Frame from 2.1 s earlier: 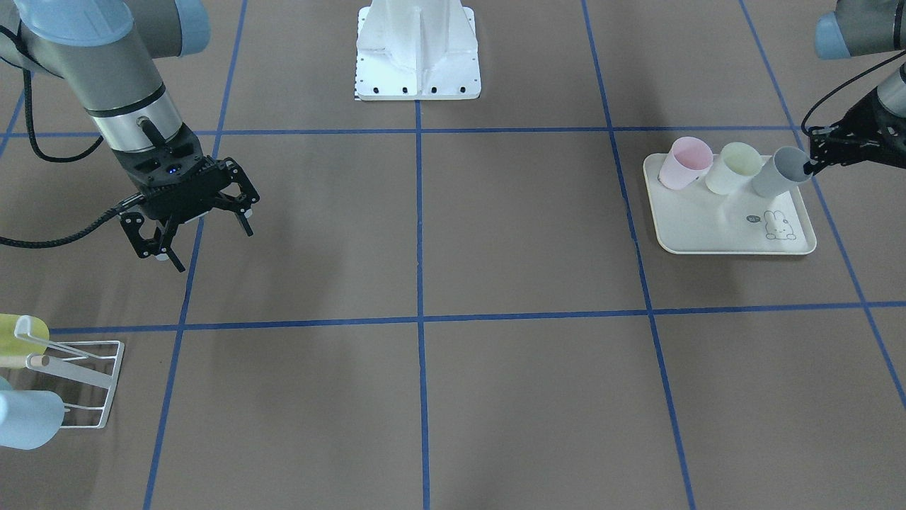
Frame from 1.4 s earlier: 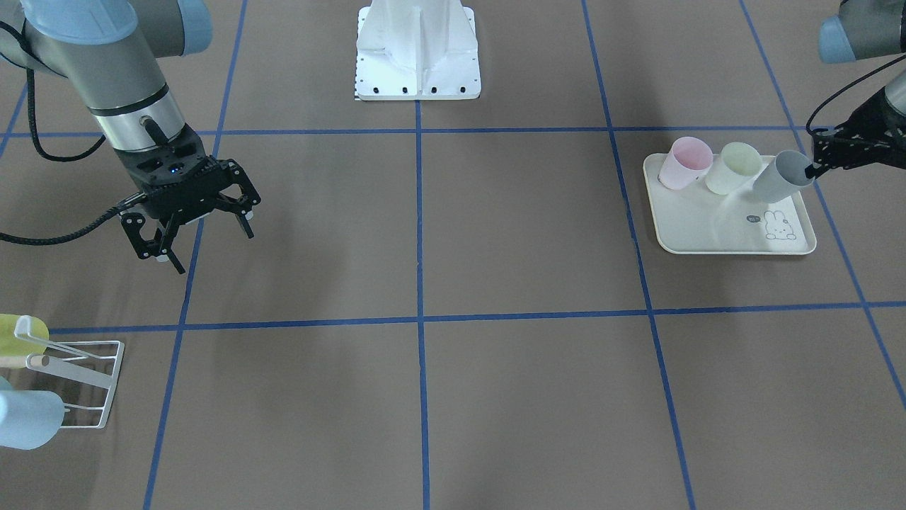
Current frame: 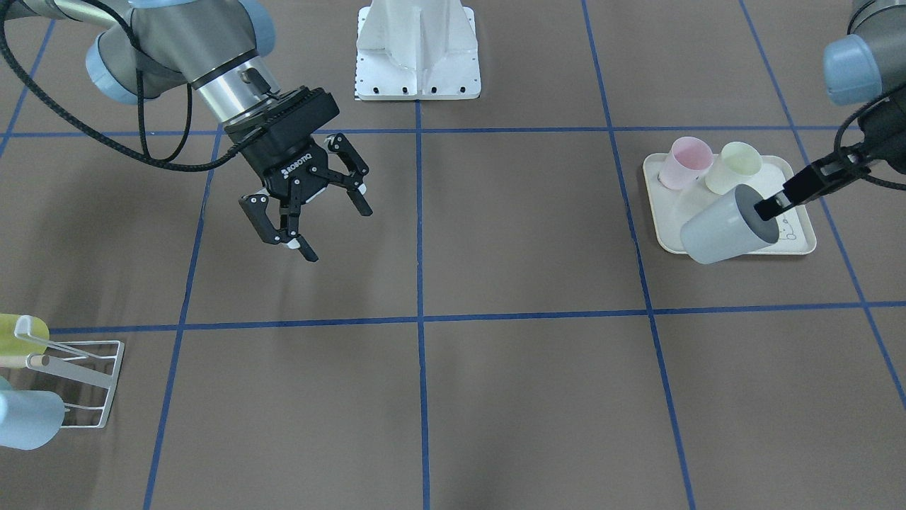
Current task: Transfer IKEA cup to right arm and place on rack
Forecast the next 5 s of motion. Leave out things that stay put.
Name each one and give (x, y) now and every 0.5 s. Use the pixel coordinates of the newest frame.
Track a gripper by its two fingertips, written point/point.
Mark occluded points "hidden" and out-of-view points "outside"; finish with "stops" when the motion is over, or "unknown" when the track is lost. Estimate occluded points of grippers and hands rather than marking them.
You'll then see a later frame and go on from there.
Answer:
grey cup: (728, 227) (668, 175) (626, 143) (586, 115) (552, 104) (523, 103) (509, 97) (500, 96) (493, 98) stops
robot's left gripper: (760, 215)/(759, 215) (704, 163)/(704, 163) (650, 120)/(649, 120) (622, 102)/(621, 102) (575, 98)/(574, 98) (556, 95)/(555, 96) (539, 87)/(539, 87) (536, 86)/(535, 86) (526, 91)/(525, 92) (520, 93)/(520, 93) (520, 95)/(519, 95)
robot's right gripper: (366, 217)/(316, 259) (419, 194)/(373, 233) (457, 151)/(417, 193) (479, 125)/(444, 164) (489, 116)/(455, 153) (497, 106)/(464, 144) (501, 102)/(469, 140) (500, 104)/(467, 140) (500, 103)/(467, 139) (500, 104)/(468, 139) (499, 113)/(476, 139)

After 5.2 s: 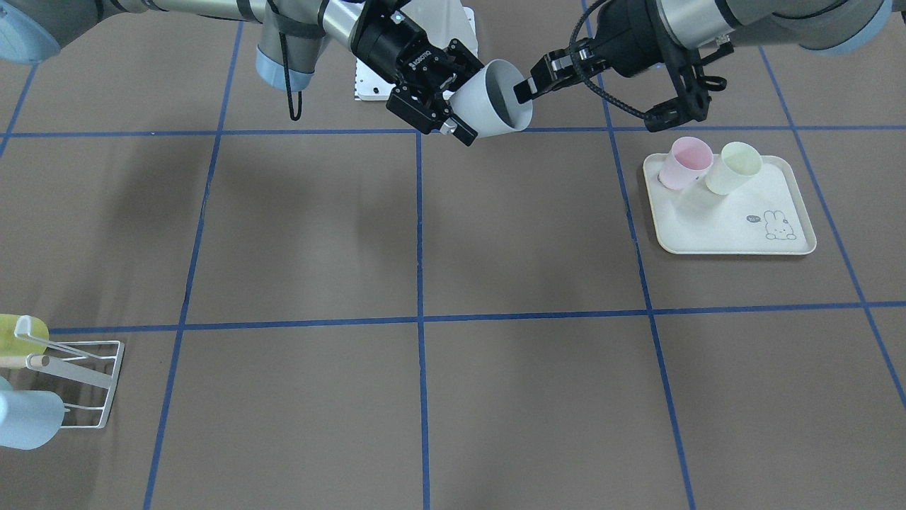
grey cup: (488, 101) (485, 109) (444, 139) (379, 184) (320, 224) hidden hidden hidden hidden hidden hidden
robot's left gripper: (519, 96)/(518, 96) (544, 93)/(511, 97) (592, 110)/(553, 111) (692, 172)/(656, 167) (781, 209)/(739, 199) (828, 207)/(783, 195) (829, 205)/(785, 193) (827, 204)/(783, 191) (822, 200)/(779, 187) stops
robot's right gripper: (499, 113)/(475, 139) (494, 120)/(469, 145) (477, 123)/(452, 145) (423, 164)/(393, 183) (309, 225)/(275, 248) (94, 274)/(52, 302) outside outside outside outside outside

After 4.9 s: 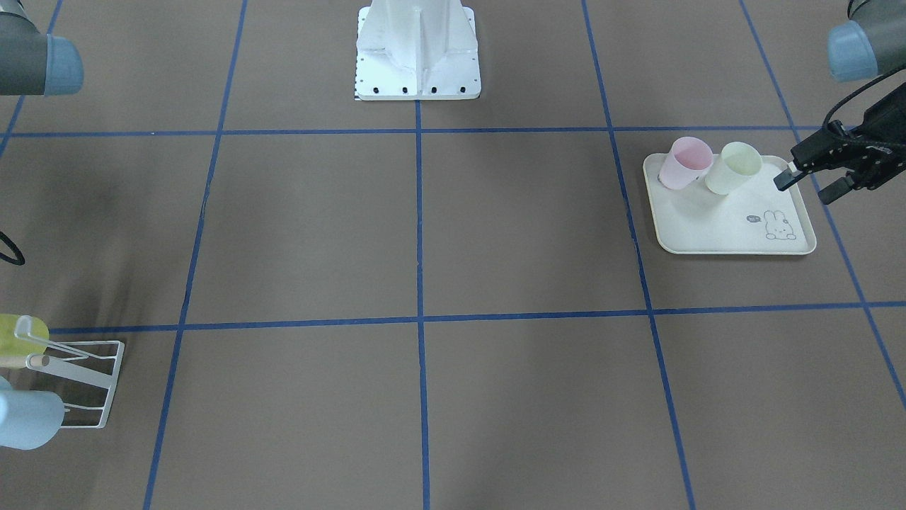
robot's left gripper: (820, 200)/(778, 187) (820, 200)/(777, 187) (819, 201)/(777, 187) (819, 202)/(776, 189) (819, 203)/(776, 190) (819, 203)/(776, 190) (818, 203)/(776, 190) (820, 203)/(777, 189) (832, 205)/(786, 197) (818, 181)/(770, 177) (812, 158)/(763, 154)
robot's right gripper: outside outside outside outside outside outside outside outside outside (54, 260)/outside (133, 243)/(55, 281)

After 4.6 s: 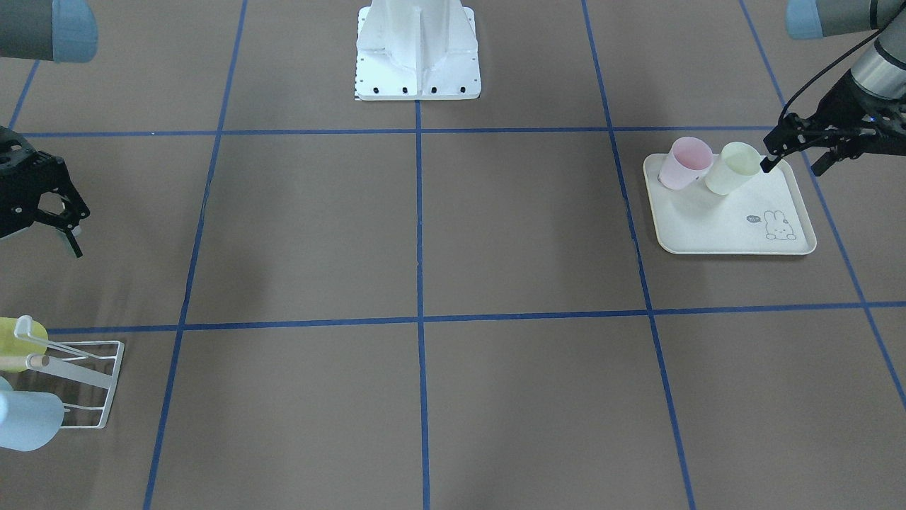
cream white cup: (733, 167) (733, 167) (733, 167) (740, 171) (752, 179) (765, 187) (733, 193) (679, 178) (611, 146) (546, 116) (512, 103)
robot's left gripper: (815, 175)/(767, 171) (809, 157)/(761, 152) (796, 162)/(750, 156) (773, 171)/(744, 167) (754, 171)/(753, 170) (790, 183)/(789, 183) (764, 198)/(763, 198) (700, 173)/(699, 173) (637, 134)/(637, 134) (568, 110)/(568, 110) (521, 88)/(520, 88)
robot's right gripper: (71, 257)/outside (149, 239)/(73, 276) (184, 220)/(116, 258) (184, 219)/(116, 256) (183, 218)/(116, 256) (192, 217)/(124, 255) (244, 205)/(181, 250) (308, 187)/(254, 236) (399, 160)/(357, 206) (450, 137)/(413, 179) (468, 122)/(432, 164)

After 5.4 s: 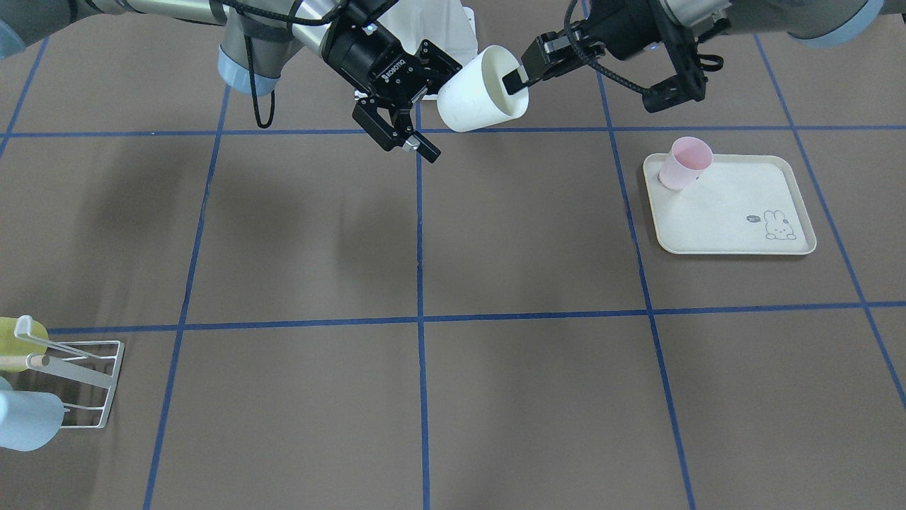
cream white cup: (481, 91) (474, 94) (467, 98) (467, 100) (467, 102) (466, 102) (458, 106) (439, 118) (347, 166) (207, 199) (84, 230)
robot's left gripper: (509, 88)/(508, 88) (497, 94)/(496, 94) (494, 94)/(493, 94) (493, 95)/(492, 95) (493, 98)/(492, 98) (490, 97)/(488, 97) (512, 92)/(478, 91) (568, 115)/(527, 112) (671, 164)/(635, 157) (779, 201)/(738, 190) (862, 209)/(814, 195)
robot's right gripper: (475, 114)/(439, 156) (475, 112)/(440, 150) (475, 110)/(442, 148) (476, 109)/(446, 144) (478, 108)/(450, 142) (476, 110)/(451, 139) (467, 123)/(446, 148) (437, 132)/(412, 155) (339, 170)/(314, 189) (185, 204)/(167, 231) (15, 210)/(10, 247)

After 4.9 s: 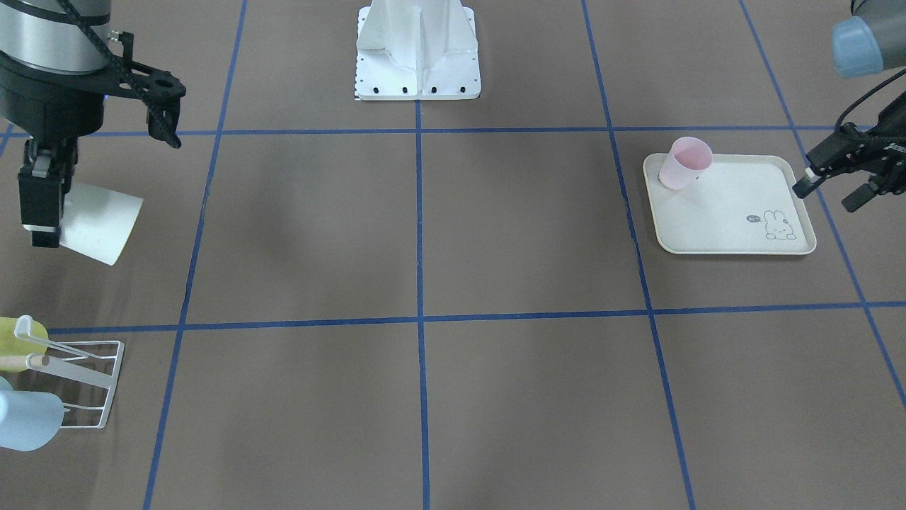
cream white cup: (98, 222) (44, 252) (23, 274) (23, 292) (23, 310) (25, 321) (30, 325) (36, 329) (44, 330) (53, 329) (62, 329)
robot's left gripper: (844, 208)/(797, 195) (877, 208)/(828, 193) stops
robot's right gripper: (55, 208)/(47, 244) outside outside outside outside outside outside outside outside outside outside

